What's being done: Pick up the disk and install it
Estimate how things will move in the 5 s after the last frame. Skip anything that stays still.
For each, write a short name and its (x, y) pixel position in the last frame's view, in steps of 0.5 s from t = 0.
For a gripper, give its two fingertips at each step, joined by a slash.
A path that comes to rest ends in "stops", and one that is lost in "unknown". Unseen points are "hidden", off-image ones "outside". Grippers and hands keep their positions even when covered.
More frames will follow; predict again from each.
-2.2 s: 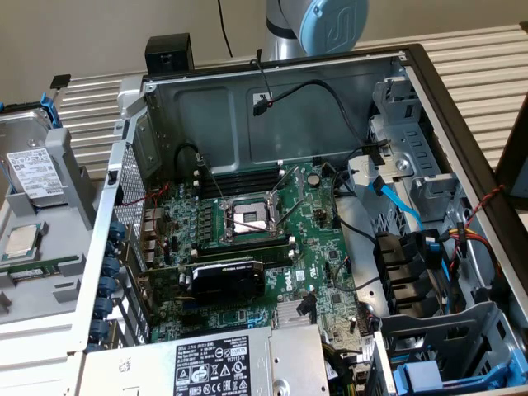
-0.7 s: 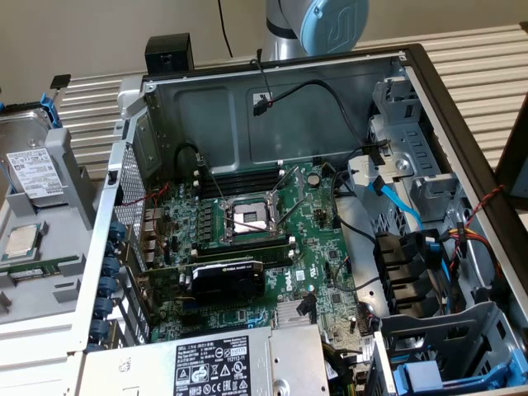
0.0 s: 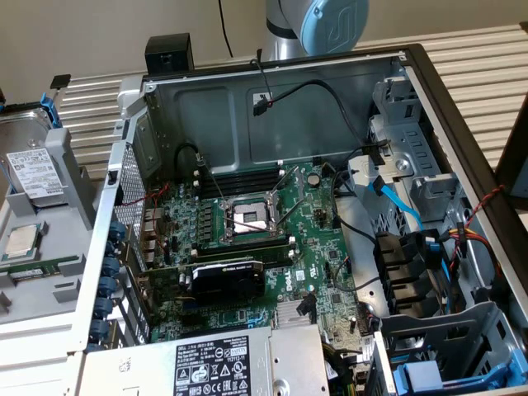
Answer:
black robot gripper: outside outside outside outside outside outside (2, 138)/(4, 111) (2, 140)/(4, 113) (2, 141)/(4, 114) (3, 143)/(5, 118) (5, 146)/(7, 125)

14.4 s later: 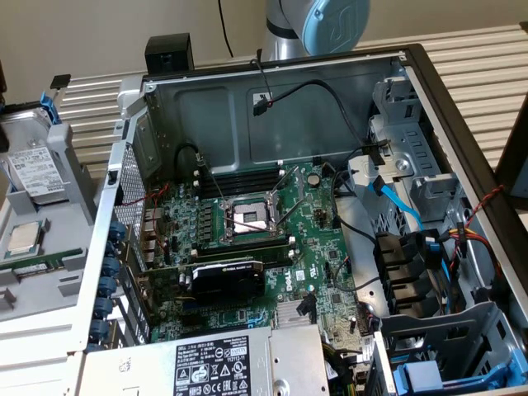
hard disk in blue caddy: (31, 153) (31, 153) (31, 153) (31, 153) (31, 153) (30, 151) (28, 148) (26, 144) (23, 136) (20, 124) (15, 111)

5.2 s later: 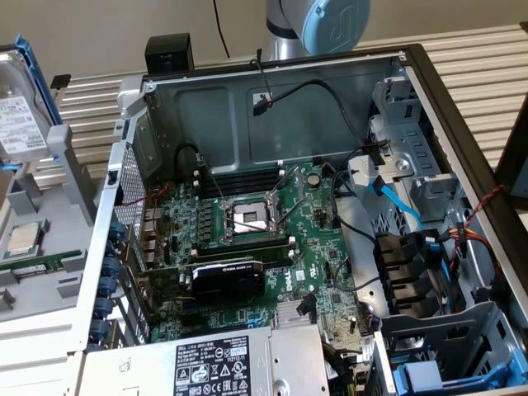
hard disk in blue caddy: (13, 106) (8, 88) (5, 69) (2, 52) (2, 37) (5, 25) (10, 13) (20, 4) (34, 1) (50, 0) (67, 0)

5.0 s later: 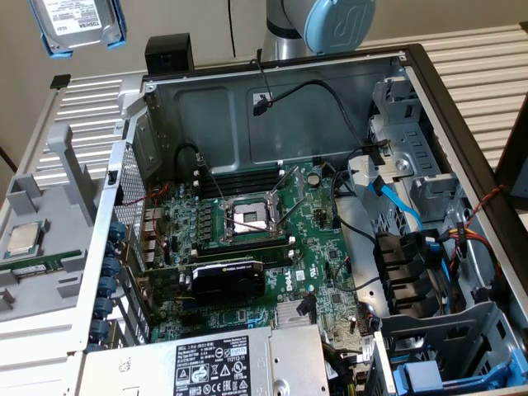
hard disk in blue caddy: (67, 0) (80, 0) (93, 0) (104, 0) (115, 0) (125, 0) (136, 0) (146, 0) (156, 0) (166, 0) (175, 0)

